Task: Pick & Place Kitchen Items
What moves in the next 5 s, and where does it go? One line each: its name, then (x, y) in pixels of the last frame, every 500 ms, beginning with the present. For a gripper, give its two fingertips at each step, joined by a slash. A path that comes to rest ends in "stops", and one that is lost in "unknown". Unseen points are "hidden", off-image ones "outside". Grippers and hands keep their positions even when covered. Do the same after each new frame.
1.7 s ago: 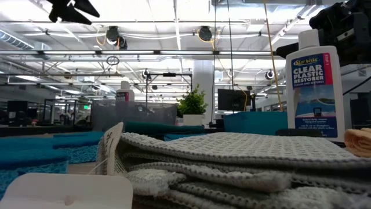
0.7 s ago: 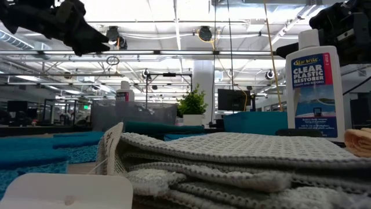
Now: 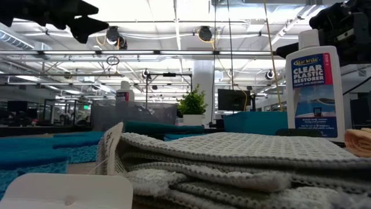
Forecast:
robot's left gripper: (109, 26)/(99, 12) (103, 20)/(92, 7) (81, 19)/(68, 6) (87, 34)/(75, 22) (90, 45)/(76, 32) stops
robot's right gripper: (277, 59)/(277, 59) (277, 59)/(277, 59) (277, 59)/(277, 59) (277, 59)/(277, 59) (277, 59)/(277, 59) (277, 59)/(277, 59) (277, 56)/(277, 56) (287, 3)/(287, 3) (285, 7)/(282, 10) outside/(277, 7) outside/(291, 18)

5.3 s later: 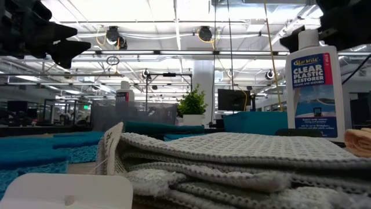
white plastic restorer bottle: (314, 91) (313, 91) (311, 92) (295, 94) (288, 93) (293, 91) (291, 91) (290, 91) stops
robot's right gripper: (312, 25)/(279, 43) (294, 39)/(274, 53) (291, 46)/(279, 54) (278, 42)/(273, 44) (283, 43)/(275, 45) (284, 45)/(268, 55) (283, 51)/(267, 63) (301, 55)/(283, 69) (289, 59)/(278, 67) (285, 51)/(276, 58) (280, 43)/(273, 51)

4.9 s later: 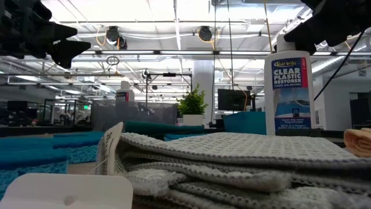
white plastic restorer bottle: (289, 91) (287, 92) (288, 92) (290, 91) (291, 92) (291, 93) (292, 93) (292, 93) (291, 93) (284, 86) (277, 77)
robot's right gripper: (281, 42)/(274, 50) (271, 50)/(267, 55) (270, 52)/(267, 56) (280, 47)/(274, 52) (274, 55)/(268, 60) (273, 55)/(267, 61) (274, 53)/(270, 60) (275, 53)/(271, 58) (275, 53)/(271, 58) (271, 44)/(267, 48) (267, 30)/(263, 36)

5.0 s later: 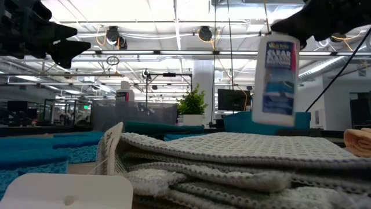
white plastic restorer bottle: (277, 77) (257, 74) (242, 73) (228, 69) (221, 58) (222, 53) (222, 49) (223, 45) (219, 36) (212, 3) (211, 3)
robot's left gripper: (90, 44)/(77, 31) (90, 43)/(77, 30) (94, 31)/(79, 12) (117, 59)/(115, 42) (172, 52)/(172, 37) (219, 60)/(222, 46) (227, 53)/(230, 44) (227, 46)/(228, 40) (219, 21)/(221, 15) outside outside
robot's right gripper: (267, 30)/(263, 36) (252, 33)/(250, 38) (239, 31)/(237, 36) (224, 27)/(223, 33) (220, 19)/(218, 25) (222, 7)/(220, 14) (223, 5)/(220, 13) (228, 12)/(226, 19) (239, 34)/(237, 44) (228, 28)/(225, 42) (207, 19)/(206, 33)

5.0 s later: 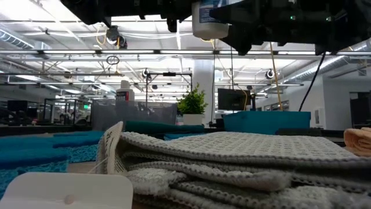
white plastic restorer bottle: (211, 3) (210, 13) (209, 22) (208, 28) (208, 29) (207, 33) (183, 39) (146, 52) (130, 85) (123, 101) (119, 104)
robot's left gripper: outside (212, 2)/outside (197, 21)/(199, 6) outside (201, 4)/outside outside outside (147, 26)/(151, 24) (131, 64)/(136, 63) (128, 79)/(132, 79) (119, 83)/(123, 82)
robot's right gripper: (207, 19)/(206, 33) (197, 22)/(196, 30) (197, 49)/(197, 53) (198, 58)/(198, 61) (198, 60)/(198, 63) (198, 60)/(198, 63) (198, 49)/(199, 61) (198, 51)/(199, 64) (199, 54)/(199, 66) stops

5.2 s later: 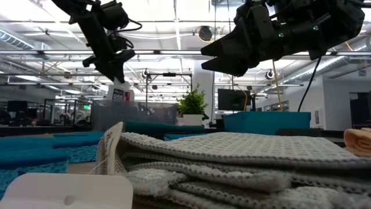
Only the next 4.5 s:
blue scrub sponge: (164, 132) (164, 132) (164, 132) (164, 132) (164, 132) (164, 132) (164, 132) (164, 132) (164, 132) (174, 131)
robot's left gripper: (118, 84)/(123, 83) (113, 84)/(124, 84) (109, 61)/(119, 58) (101, 32)/(109, 23) (91, 41)/(94, 30) (91, 55)/(90, 44) (97, 67)/(94, 57) (97, 64)/(94, 54) stops
robot's right gripper: (199, 56)/(200, 69) (199, 56)/(200, 69) (199, 56)/(200, 69) (199, 56)/(200, 69) (204, 54)/(204, 66) (227, 43)/(224, 57) (231, 43)/(228, 57) (206, 41)/(204, 59) (166, 123)/(168, 122) (192, 146)/(195, 147)

